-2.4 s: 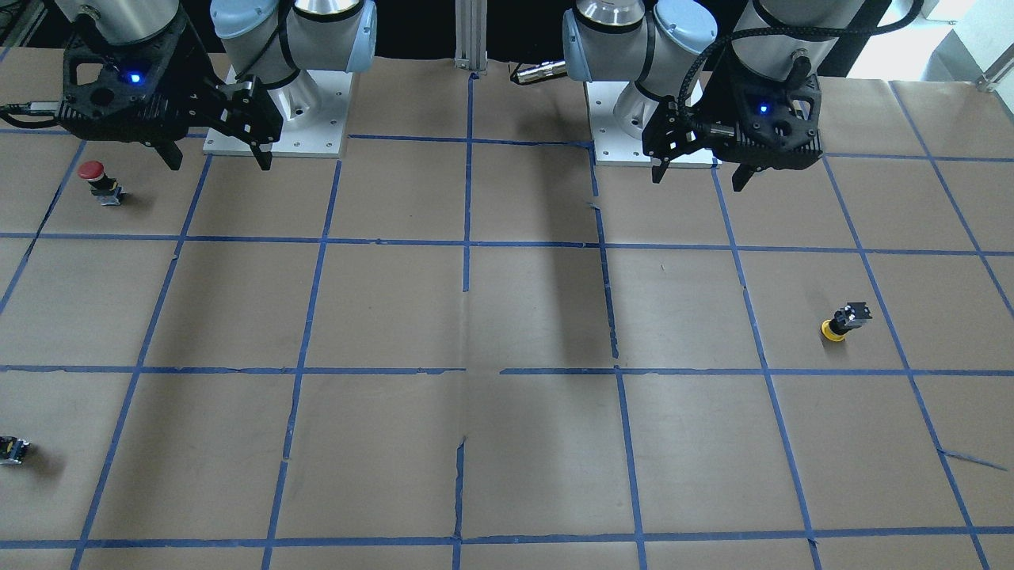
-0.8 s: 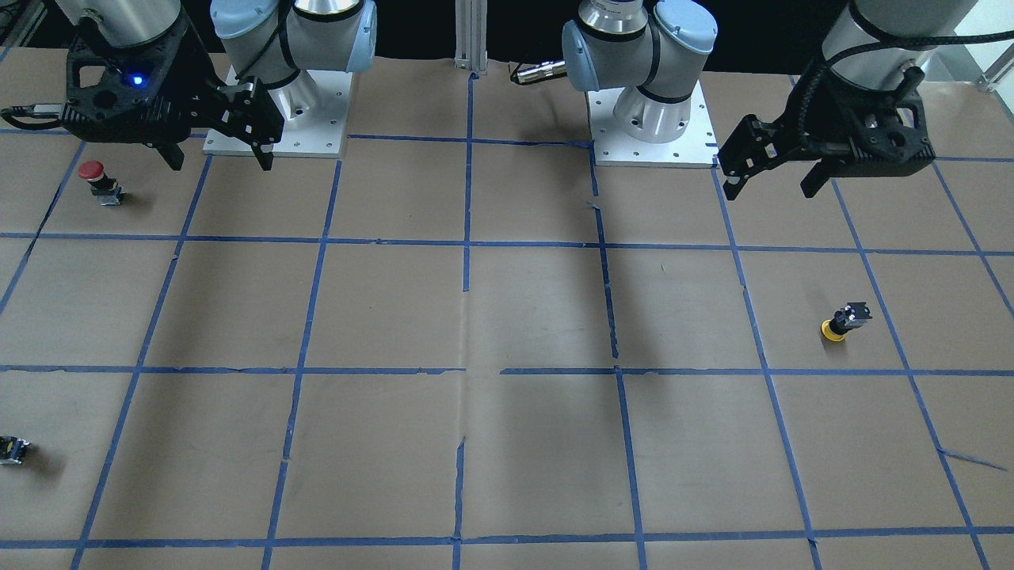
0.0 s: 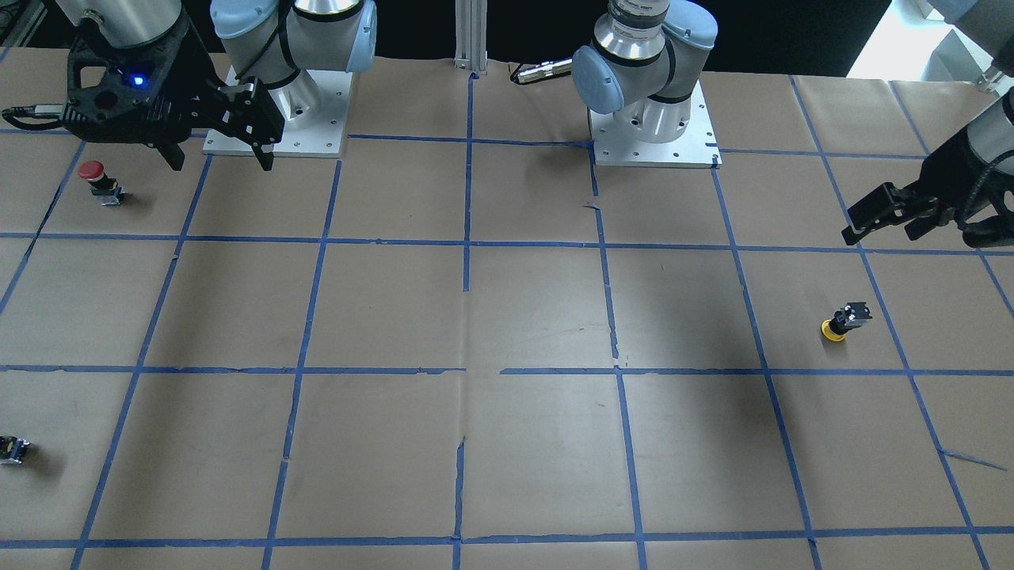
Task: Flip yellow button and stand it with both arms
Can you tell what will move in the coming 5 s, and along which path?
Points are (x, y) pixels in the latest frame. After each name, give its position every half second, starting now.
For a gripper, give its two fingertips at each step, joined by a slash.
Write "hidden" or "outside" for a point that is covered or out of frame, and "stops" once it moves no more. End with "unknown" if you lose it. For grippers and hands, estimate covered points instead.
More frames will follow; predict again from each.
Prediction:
yellow push button: (846, 321) (846, 321) (846, 321) (846, 321) (846, 321) (846, 321) (829, 320) (786, 315) (742, 311) (646, 272) (540, 228)
robot's left gripper: (903, 236)/(845, 240) (916, 274)/(861, 275) (894, 294)/(841, 294) (883, 304)/(836, 304) (871, 312)/(835, 312) (867, 314)/(833, 314) (862, 313)/(836, 313) (858, 307)/(836, 307) (779, 302)/(759, 304) (640, 279)/(627, 285) (525, 231)/(518, 240)
robot's right gripper: (266, 165)/(184, 165) (265, 163)/(183, 162) (265, 162)/(183, 161) (265, 162)/(183, 161) (265, 162)/(183, 161) (265, 162)/(183, 161) (265, 162)/(183, 161) (265, 162)/(183, 161) (266, 165)/(185, 163) (259, 170)/(192, 165) (255, 149)/(224, 151)

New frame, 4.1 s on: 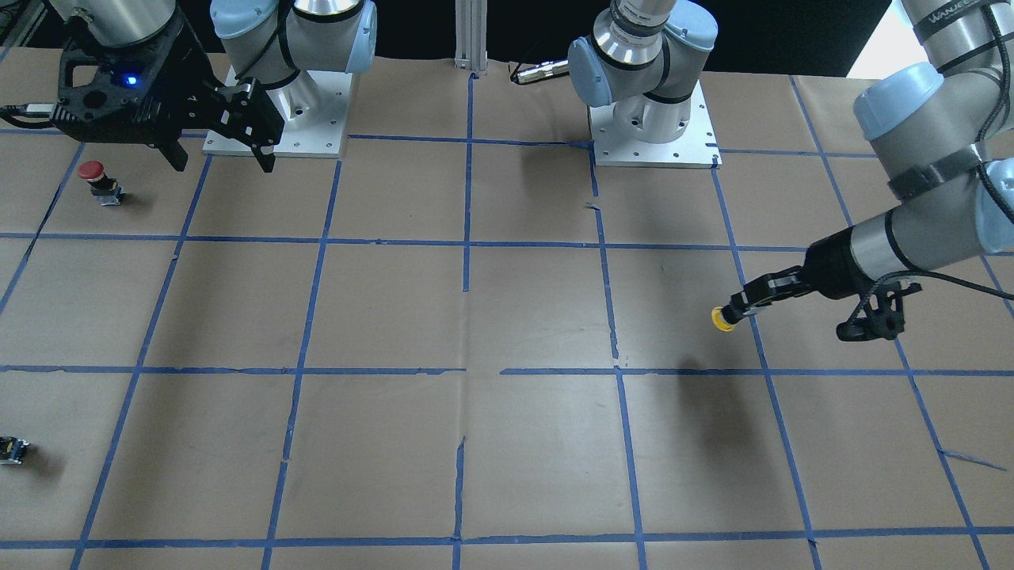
yellow push button: (735, 310) (630, 266) (524, 221) (435, 182) (415, 163) (399, 149) (399, 148) (396, 144) (394, 140) (343, 161) (256, 200)
robot's left gripper: (757, 299)/(739, 302) (621, 275)/(610, 282) (512, 219)/(506, 228) (448, 163)/(444, 173) (424, 141)/(419, 151) (418, 136)/(414, 145) (418, 135)/(414, 145) (418, 134)/(414, 143) (420, 130)/(415, 142) (450, 130)/(440, 153) (550, 213)/(528, 241)
robot's right gripper: (267, 166)/(187, 164) (258, 168)/(194, 163) (257, 150)/(232, 152) (305, 142)/(309, 141) (348, 170)/(356, 159) (383, 174)/(384, 161) (383, 153)/(384, 146) (387, 149)/(387, 145) (384, 138)/(385, 136) (363, 148)/(361, 147) (263, 192)/(246, 188)

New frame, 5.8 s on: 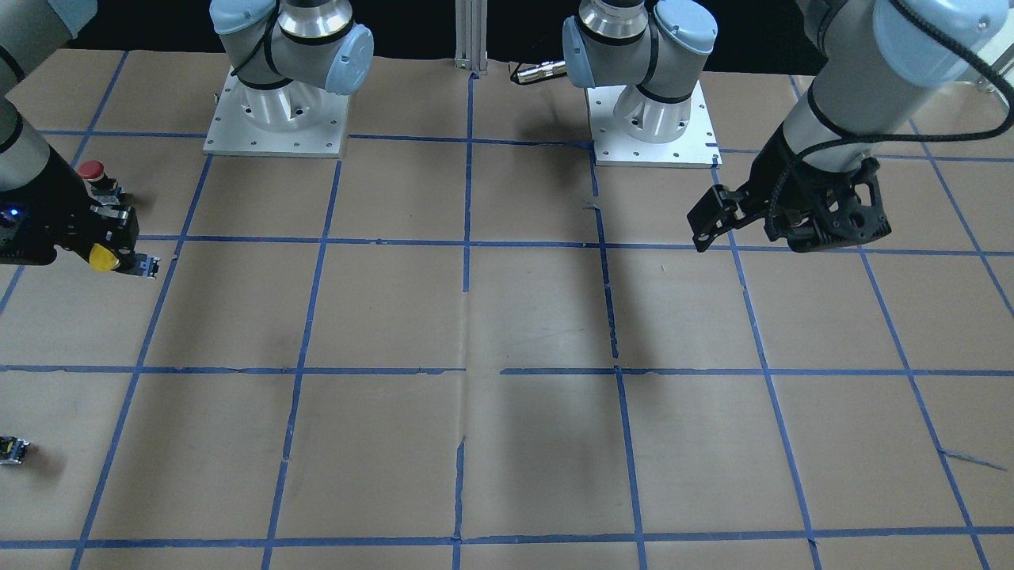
yellow push button: (124, 261) (90, 279) (57, 296) stops
robot's left gripper: (766, 236)/(701, 246) (795, 219)/(723, 227) (756, 207)/(685, 210) (746, 205)/(676, 207) stops
robot's right gripper: (128, 258)/(96, 257) (67, 282)/(36, 284) (60, 291)/(32, 293) (70, 287)/(40, 288) (80, 253)/(20, 260) (35, 197)/outside (30, 159)/outside (139, 168)/(61, 172) (262, 177)/(181, 177) (292, 191)/(210, 189) (292, 197)/(209, 195)

